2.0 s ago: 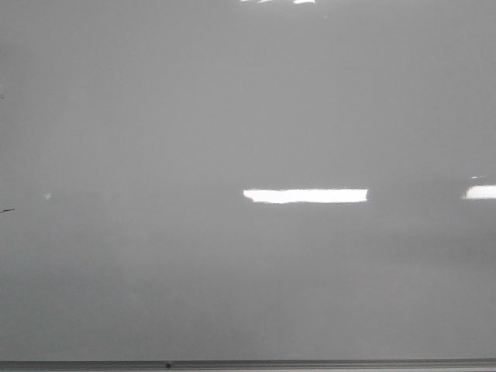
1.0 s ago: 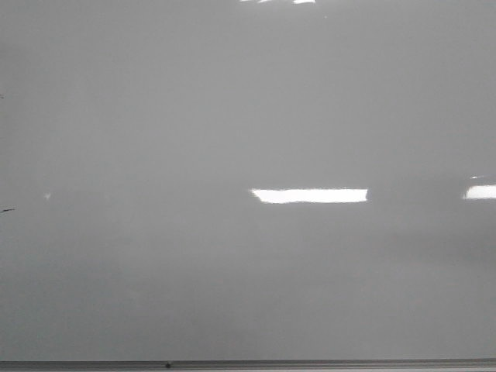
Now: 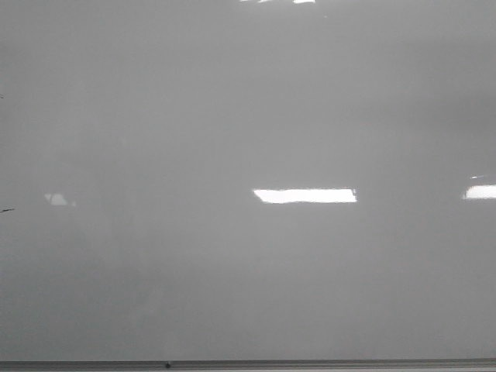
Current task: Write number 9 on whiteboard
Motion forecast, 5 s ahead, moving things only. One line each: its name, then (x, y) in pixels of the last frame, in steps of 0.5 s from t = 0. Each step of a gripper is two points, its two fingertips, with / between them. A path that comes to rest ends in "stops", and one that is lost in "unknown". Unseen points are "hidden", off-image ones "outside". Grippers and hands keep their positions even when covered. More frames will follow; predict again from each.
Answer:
marker pen with taped red piece: hidden hidden hidden hidden hidden hidden hidden (68, 64) (150, 93) (172, 110) (173, 114)
left gripper: outside outside outside outside outside outside outside (25, 141)/(36, 126) (88, 187)/(104, 168) (105, 208)/(124, 188) (104, 211)/(123, 190)
right gripper: outside outside outside outside outside outside outside outside (417, 99)/(402, 57) (225, 111)/(206, 75) (221, 95)/(206, 72)

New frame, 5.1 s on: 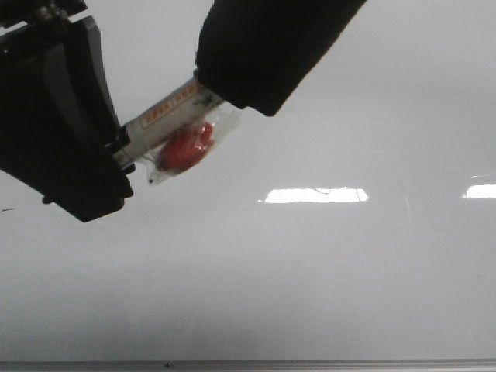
marker pen with taped red piece: (174, 115) (346, 34) (363, 54) (308, 58) (297, 94) (304, 135) (322, 145) (353, 111) (357, 110) (356, 105) (171, 48)
left gripper: (104, 212)/(122, 191) outside outside outside outside outside outside (243, 151)/(263, 126) (288, 167)/(306, 144) (295, 164)/(312, 141) (125, 94)/(138, 78)
right gripper: (220, 91)/(206, 71) (404, 23)/(390, 11) (395, 60)/(386, 40) (331, 61)/(324, 45) (321, 102)/(315, 84) (331, 147)/(326, 128) (370, 157)/(361, 132) (449, 118)/(425, 81) (451, 120)/(425, 82) (454, 128)/(420, 72) outside

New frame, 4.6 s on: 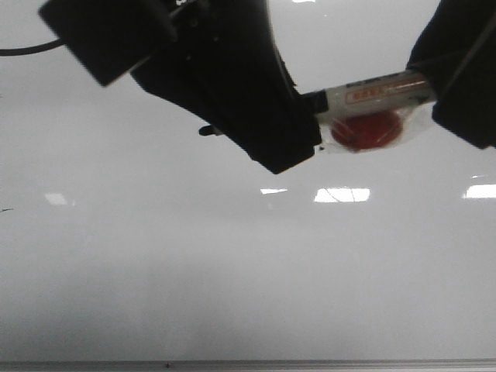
marker pen with taped red piece: (355, 104) (127, 35) hidden hidden hidden hidden hidden hidden hidden hidden hidden
left gripper: (295, 162)/(312, 139) (85, 78)/(96, 63) outside outside outside outside outside outside outside outside outside

